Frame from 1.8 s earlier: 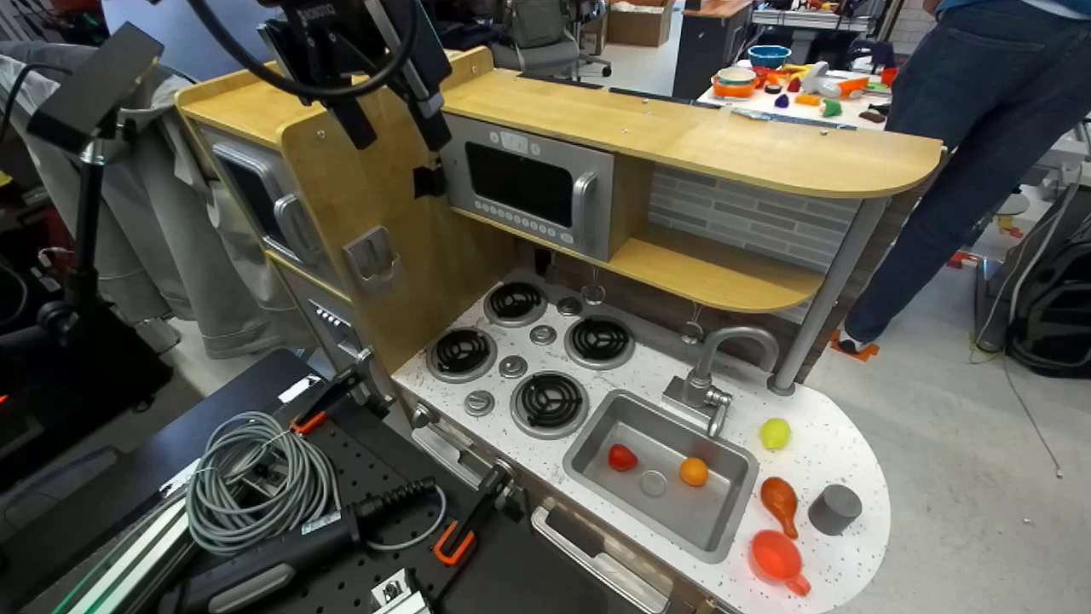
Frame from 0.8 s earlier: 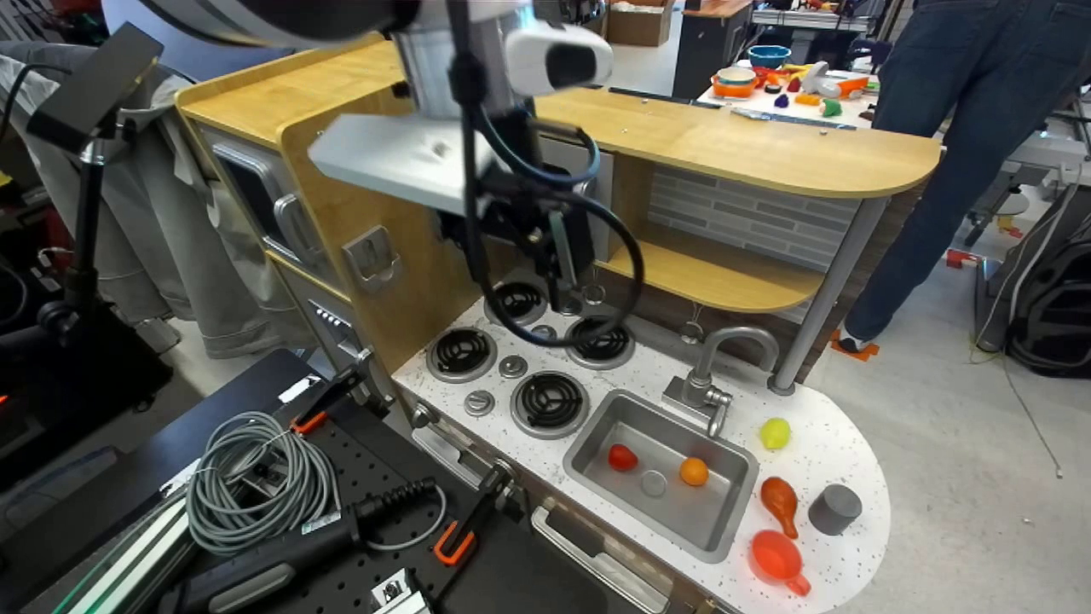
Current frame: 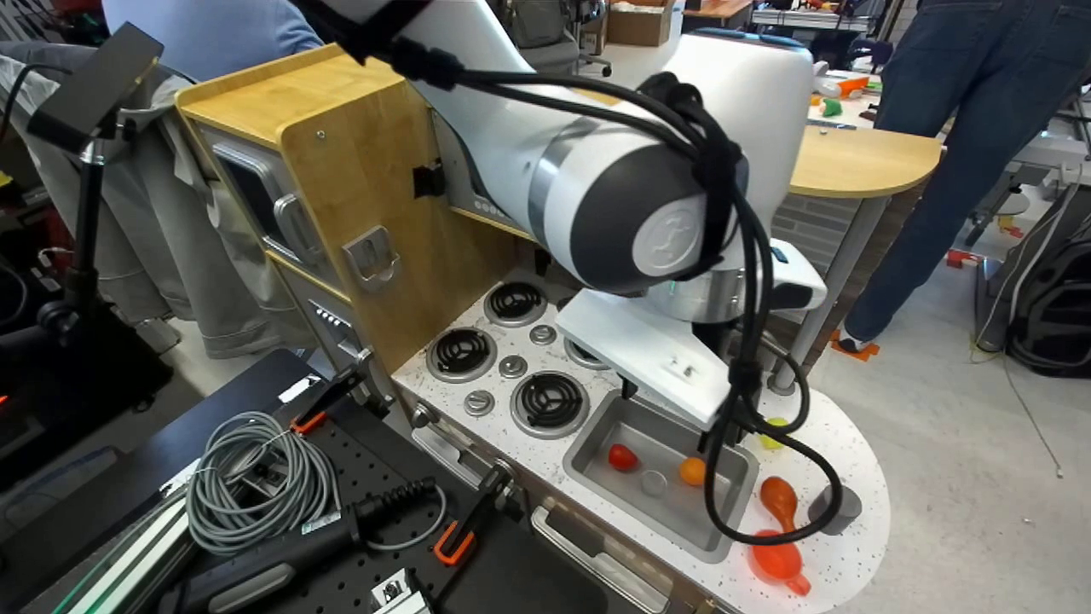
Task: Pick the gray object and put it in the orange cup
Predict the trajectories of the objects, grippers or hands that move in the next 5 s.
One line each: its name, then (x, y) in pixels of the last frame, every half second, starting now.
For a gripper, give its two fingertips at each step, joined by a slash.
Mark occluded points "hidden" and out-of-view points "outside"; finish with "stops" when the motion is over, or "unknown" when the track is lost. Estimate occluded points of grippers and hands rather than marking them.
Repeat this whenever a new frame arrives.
gripper: (704, 445)/(634, 398) (805, 492)/(728, 436) (869, 517)/(787, 458) (875, 528)/(805, 462) (861, 530)/(821, 459) (838, 531)/(830, 467) (834, 519)/(840, 461) (828, 518)/(840, 464) (821, 527)/(835, 475) (825, 520)/(832, 495) (827, 509)/(833, 485)

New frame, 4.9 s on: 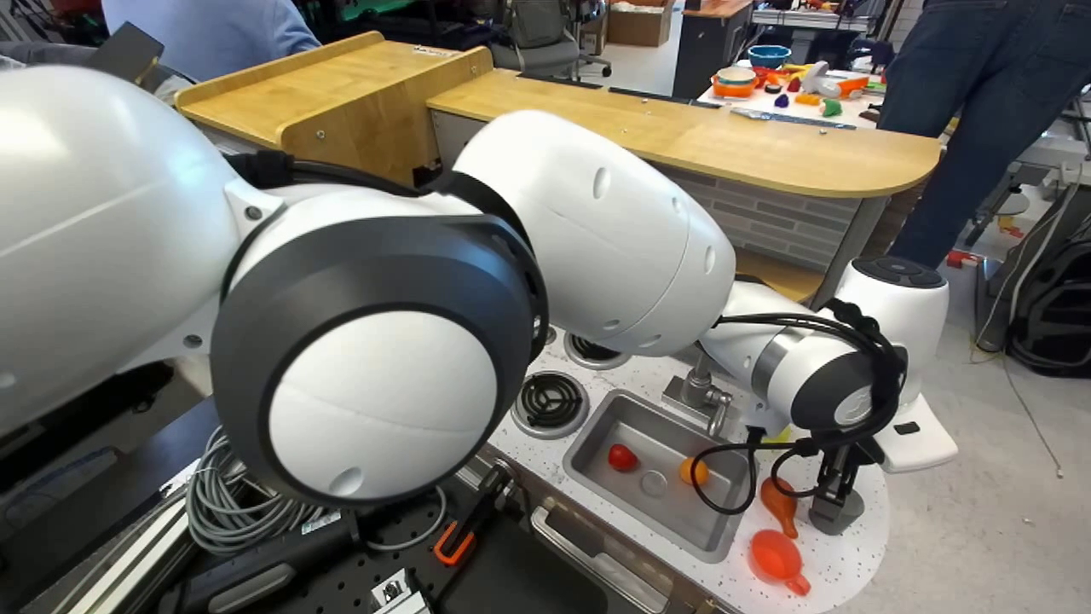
gray cylinder: (835, 510) (840, 472) (842, 484) (833, 501) (791, 530) (791, 552) (792, 559) (785, 552) (771, 535) (772, 537) (776, 545)
gripper: (826, 516)/(833, 491) (831, 477)/(835, 452) (851, 496)/(849, 468) (825, 506)/(819, 476) (784, 542)/(779, 510) (792, 558)/(785, 525) (786, 573)/(780, 538) (783, 562)/(775, 528) (765, 542)/(756, 510) (770, 543)/(760, 511) (774, 554)/(764, 522)

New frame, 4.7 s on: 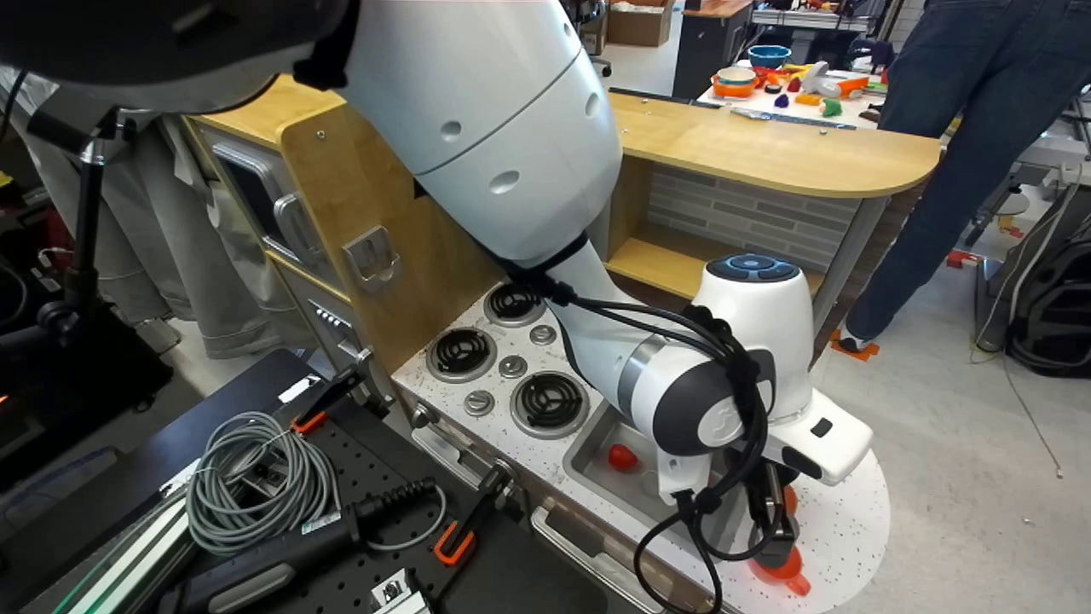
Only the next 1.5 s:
gripper: (770, 548)/(761, 516) (776, 558)/(766, 525) (779, 575)/(761, 514) (760, 528)/(731, 467)

